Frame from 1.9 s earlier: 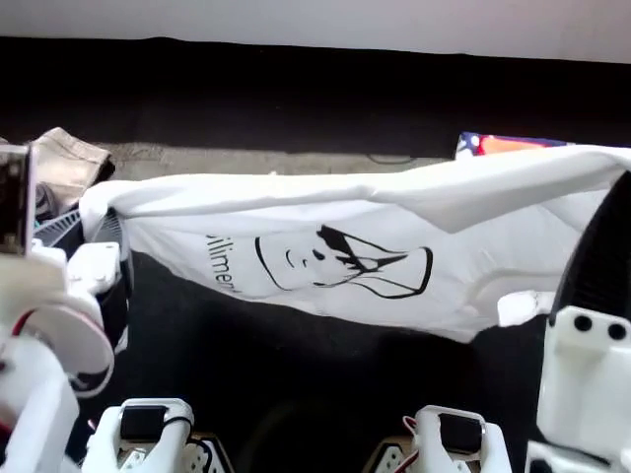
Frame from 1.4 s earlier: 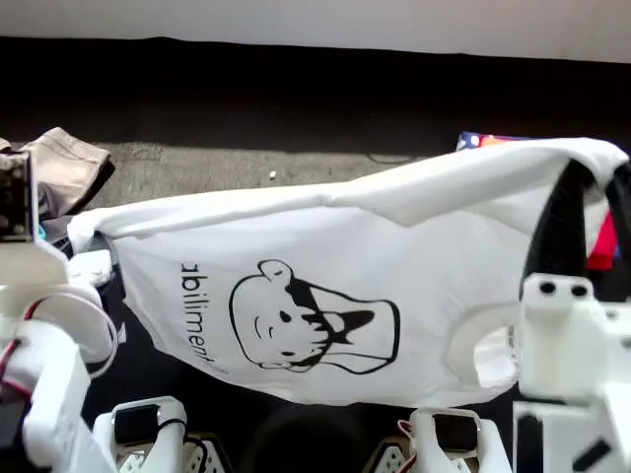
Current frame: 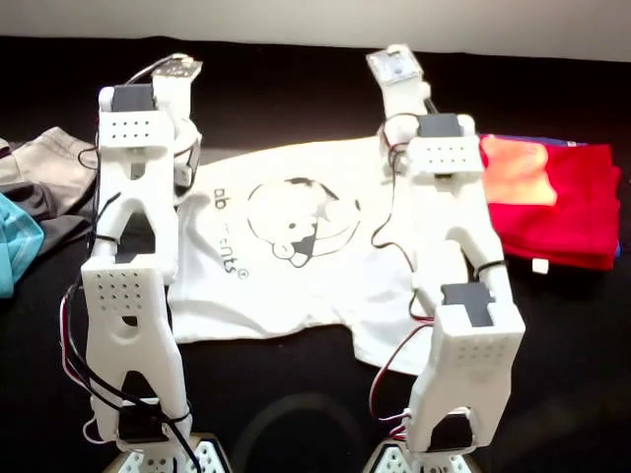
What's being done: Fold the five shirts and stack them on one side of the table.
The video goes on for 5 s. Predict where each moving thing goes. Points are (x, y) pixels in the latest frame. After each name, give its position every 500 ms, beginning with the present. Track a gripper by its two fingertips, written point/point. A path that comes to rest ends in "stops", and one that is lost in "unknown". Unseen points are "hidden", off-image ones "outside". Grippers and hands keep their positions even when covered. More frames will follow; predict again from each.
white printed T-shirt: (322, 243) (324, 251) (328, 265) (328, 272) stops
left gripper: (180, 200)/(174, 198) (177, 211)/(171, 209) (176, 275)/(169, 271) (178, 309)/(171, 305) (184, 319)/(171, 314) (185, 302)/(161, 292) (190, 289)/(171, 280) (193, 277)/(185, 273) (179, 239)/(170, 236) (182, 224)/(174, 223) (181, 227)/(173, 224)
right gripper: (405, 176)/(414, 175) (410, 199)/(419, 197) (428, 279)/(438, 277) (436, 333)/(446, 330) (435, 356)/(446, 353) (438, 343)/(466, 338) (442, 329)/(474, 327) (449, 326)/(470, 329) (452, 311)/(470, 313) (430, 282)/(452, 281) (421, 256)/(441, 254)

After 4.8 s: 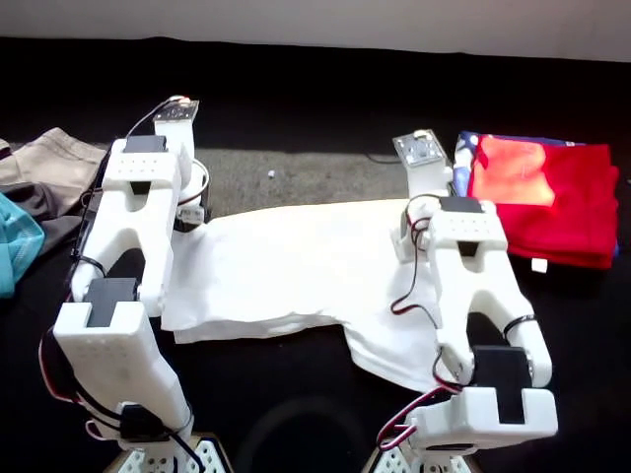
white printed T-shirt: (326, 276) (328, 275) (329, 275) (325, 272) (318, 261) stops
left gripper: (185, 232)/(177, 229) (175, 219)/(167, 217) (184, 219)/(176, 217) (188, 224)/(180, 221) (172, 215)/(164, 212) (168, 228)/(160, 225) (171, 257)/(163, 254) (175, 286)/(166, 283) (177, 308)/(168, 305) (192, 317)/(183, 314) (185, 307)/(177, 304)
right gripper: (417, 258)/(438, 256) (427, 252)/(447, 251) (428, 246)/(448, 244) (419, 249)/(439, 246) (417, 229)/(436, 227) (412, 240)/(432, 238) (404, 284)/(423, 280) (396, 328)/(415, 323) (395, 332)/(414, 327) (403, 339)/(421, 333) (417, 337)/(436, 332)

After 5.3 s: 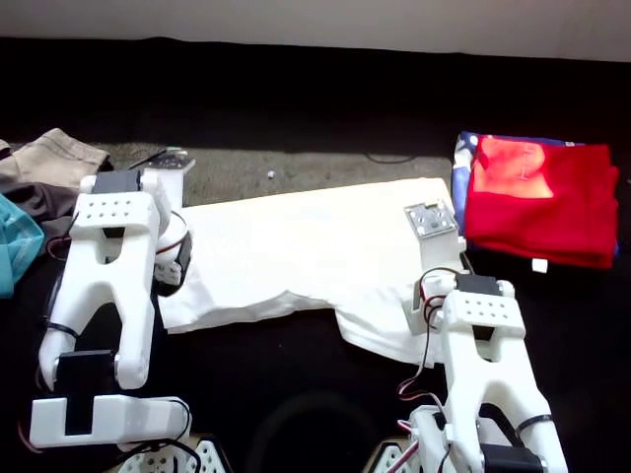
white printed T-shirt: (318, 257) (318, 257) (319, 256) (320, 255) (320, 255) (318, 252) (312, 246) (306, 240) stops
left gripper: (169, 296)/(161, 293) (181, 295)/(173, 292) (181, 295)/(173, 292) (181, 295)/(173, 292) (181, 295)/(173, 292) (181, 295)/(173, 292) (181, 295)/(173, 292) (181, 295)/(173, 292) (180, 293)/(171, 291) (172, 287)/(163, 285) (165, 281)/(155, 280)
right gripper: (426, 330)/(445, 326) (422, 324)/(441, 321) (435, 320)/(454, 317) (448, 316)/(467, 313) (411, 346)/(432, 331) (417, 339)/(431, 326) (422, 295)/(431, 289) (419, 242)/(429, 239) (410, 216)/(422, 216) (352, 239)/(364, 236) (295, 261)/(306, 255)

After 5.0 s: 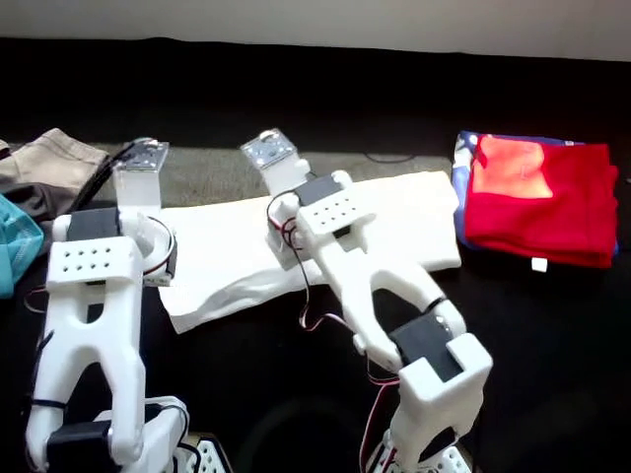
white printed T-shirt: (305, 242) (305, 244) (305, 245) (305, 245) (305, 245) (305, 245) (282, 248) (259, 251) (237, 253) (273, 247) (309, 241)
left gripper: (165, 281)/(155, 280) (149, 287)/(139, 287) (151, 292)/(141, 292) (155, 289)/(141, 289) (165, 283)/(141, 282) (175, 277)/(141, 275) (148, 274)/(123, 273) (122, 271)/(106, 271) (96, 268)/(88, 269) (206, 251)/(198, 249) (317, 234)/(309, 230)
right gripper: (295, 261)/(306, 255) (282, 269)/(293, 263) (271, 279)/(281, 272) (287, 288)/(297, 281) (357, 243)/(369, 239) (428, 199)/(441, 197) (437, 222)/(450, 221) (447, 246)/(460, 246) (456, 269)/(469, 270) (459, 317)/(471, 318) (461, 365)/(473, 367)

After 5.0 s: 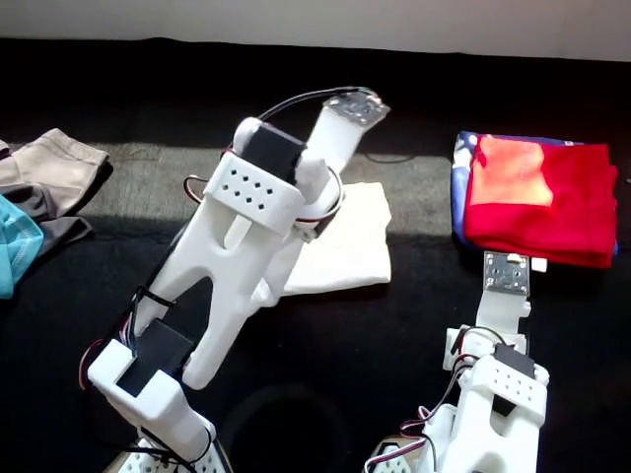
left gripper: (317, 234)/(309, 230) (349, 230)/(335, 221) (385, 235)/(362, 217) (282, 236)/(274, 233) (347, 274)/(339, 268) (358, 283)/(350, 277) (369, 292)/(362, 286) (374, 287)/(367, 282) (354, 225)/(346, 221) (362, 205)/(354, 201) (357, 208)/(349, 205)

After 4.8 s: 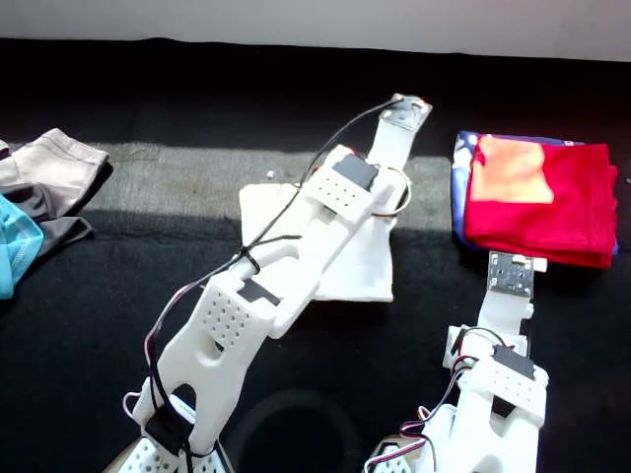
white printed T-shirt: (317, 241) (317, 241) (317, 241) (315, 242) (315, 242) (315, 242) (315, 242) (318, 242) (327, 235) (340, 221) (366, 191)
left gripper: (375, 213)/(367, 209) (330, 201)/(321, 198) (266, 202)/(258, 199) (265, 208)/(257, 205) (227, 236)/(219, 235) (189, 265)/(181, 264) (162, 289)/(153, 289) (156, 299)/(147, 300) stops
right gripper: (462, 364)/(474, 366) (462, 362)/(477, 364) (397, 315)/(444, 309) (389, 321)/(436, 312) (375, 281)/(431, 273) (361, 240)/(427, 233) (348, 223)/(418, 214) (345, 234)/(410, 221) (357, 225)/(408, 216) (372, 207)/(397, 203) (398, 157)/(411, 156)

